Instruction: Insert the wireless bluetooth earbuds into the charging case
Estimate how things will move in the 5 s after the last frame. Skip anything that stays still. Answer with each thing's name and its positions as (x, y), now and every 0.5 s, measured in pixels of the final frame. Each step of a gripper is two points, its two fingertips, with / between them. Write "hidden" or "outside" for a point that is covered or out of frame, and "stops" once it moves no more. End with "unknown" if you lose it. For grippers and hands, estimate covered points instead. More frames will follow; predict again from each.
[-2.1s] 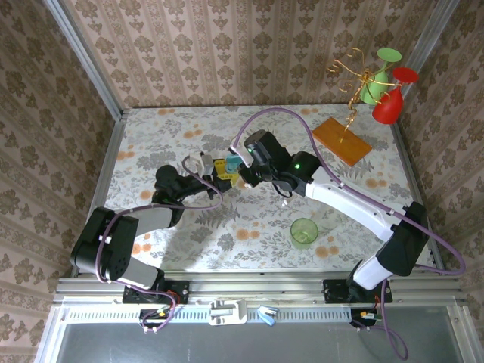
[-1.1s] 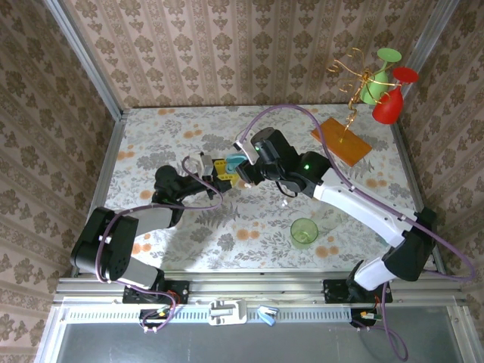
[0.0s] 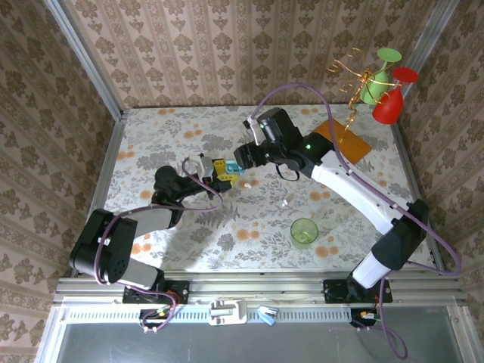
blue earbud charging case: (235, 166) (235, 163) (234, 160) (236, 153) (249, 151) (258, 155) (262, 155) (262, 155) hidden hidden (262, 155)
robot's left gripper: (234, 166)/(237, 174) (234, 164)/(238, 173) (232, 156)/(237, 164) (229, 150)/(238, 164) (218, 156)/(236, 177) (211, 169)/(231, 187) (185, 173)/(211, 182) (159, 207)/(186, 203) (166, 223)/(184, 219) (174, 225)/(183, 222) (202, 192)/(210, 195)
robot's right gripper: (239, 155)/(258, 146) (241, 155)/(262, 154) (235, 152)/(239, 161) (237, 153)/(238, 157) (256, 153)/(258, 156) (260, 151)/(264, 154) (263, 148)/(278, 158) (258, 149)/(279, 155) (256, 154)/(277, 157) (258, 151)/(280, 155) (261, 145)/(280, 151)

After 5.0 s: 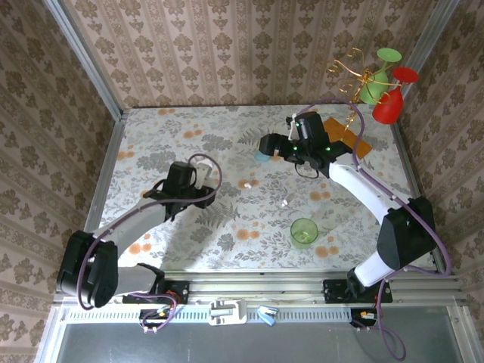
robot's left gripper: (205, 190)/(212, 193) (244, 180)/(248, 188) (251, 176)/(254, 185) (228, 188)/(235, 192) (212, 212)/(223, 213) (216, 215)/(233, 215) (222, 203)/(238, 201) (183, 200)/(199, 192) (182, 204)/(198, 196) (183, 203)/(199, 196) (183, 198)/(201, 192)
robot's right gripper: (261, 146)/(280, 151) (257, 166)/(270, 173) (253, 175)/(263, 181) (259, 173)/(273, 179) (259, 175)/(274, 179) (260, 175)/(276, 179) (260, 182)/(276, 184) (232, 208)/(247, 194) (225, 208)/(233, 196) (227, 210)/(234, 199) (231, 208)/(235, 201)

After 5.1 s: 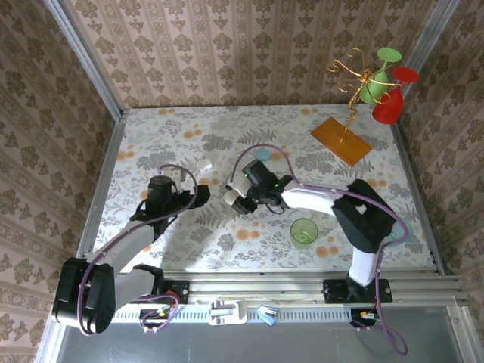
white oval earbud charging case: (231, 197) (252, 184) (256, 183) (255, 184) (255, 185) (255, 186) (255, 186) (256, 186) (257, 189) (254, 198) (250, 207)
robot's left gripper: (185, 190)/(206, 188) (221, 164)/(240, 184) (247, 176)/(251, 201) (253, 181)/(252, 199) (253, 184)/(252, 198) (254, 186)/(253, 197) (254, 187)/(253, 196) (253, 183)/(253, 191) (253, 185)/(253, 191) (254, 177)/(254, 182) (223, 164)/(234, 175)
robot's right gripper: (234, 205)/(239, 198) (258, 190)/(262, 183) (260, 197)/(263, 189) (259, 195)/(261, 187) (259, 196)/(261, 188) (258, 197)/(259, 189) (257, 198)/(261, 184) (260, 189)/(267, 175) (261, 179)/(268, 165) (256, 184)/(262, 174) (260, 184)/(273, 175)

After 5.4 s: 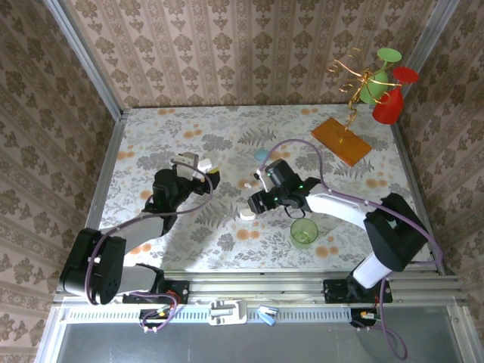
white oval earbud charging case: (247, 214) (247, 214) (247, 214) (248, 214) (251, 213) (253, 213) (255, 199) (257, 175) (253, 165) (253, 163) (253, 160)
robot's left gripper: (195, 161)/(217, 169) (188, 166)/(211, 172) (186, 167)/(210, 173) (187, 167)/(211, 173) (185, 169)/(209, 175) (181, 173)/(206, 178) (181, 173)/(206, 178) (207, 168)/(231, 181) (233, 160)/(250, 174) (246, 157)/(256, 167) (252, 157)/(257, 163)
robot's right gripper: (252, 202)/(267, 194) (242, 210)/(259, 202) (245, 215)/(259, 209) (244, 213)/(260, 207) (245, 205)/(261, 202) (246, 209)/(260, 206) (249, 210)/(257, 207) (253, 168)/(262, 169) (249, 154)/(254, 157) (249, 154)/(254, 157) (253, 152)/(259, 157)

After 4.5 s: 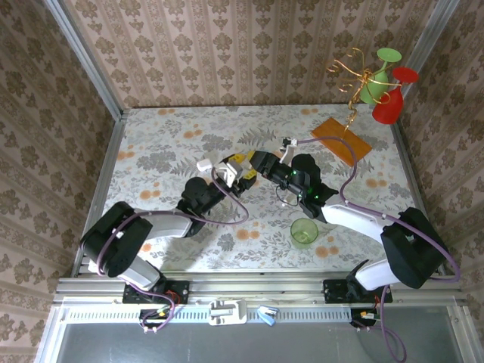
white oval earbud charging case: (253, 163) (253, 160) (253, 161) (257, 169) (258, 170) (259, 171) (261, 161) (255, 156) (247, 155) stops
robot's left gripper: (245, 157)/(256, 167) (252, 157)/(258, 163) (248, 159)/(252, 165) (253, 165)/(255, 170) (254, 166)/(256, 171) (255, 164)/(259, 175) (233, 145)/(254, 169) (239, 151)/(253, 172) (246, 153)/(254, 169) stops
robot's right gripper: (249, 154)/(254, 157) (253, 152)/(259, 156) (263, 154)/(272, 165) (258, 160)/(264, 174) (261, 166)/(263, 172) (261, 167)/(263, 172) (266, 157)/(267, 161) (263, 151)/(262, 155) (252, 154)/(252, 158) stops

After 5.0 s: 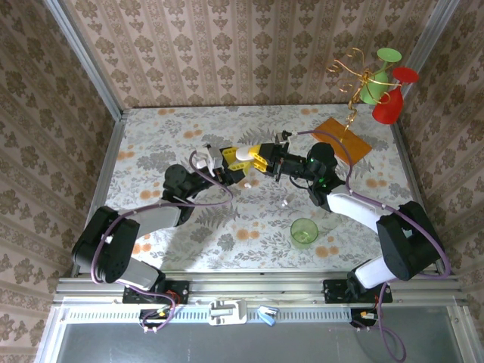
white oval earbud charging case: (244, 154) (245, 155) (247, 159) (248, 163) (250, 168) (251, 170) (252, 171) (250, 169) (244, 166) stops
robot's left gripper: (245, 153)/(249, 162) (246, 155)/(250, 163) (247, 161)/(249, 168) (249, 169)/(250, 177) (250, 171)/(251, 179) (250, 170)/(251, 178) (252, 175)/(252, 183) (247, 171)/(248, 178) (242, 168)/(244, 176) stops
robot's right gripper: (250, 152)/(249, 157) (250, 151)/(249, 162) (255, 165)/(266, 161) (257, 177)/(271, 160) (257, 174)/(271, 157) (258, 170)/(273, 154) (261, 157)/(278, 142) (269, 151)/(292, 138) (282, 165)/(304, 167) (282, 192)/(294, 195) (282, 196)/(291, 199)

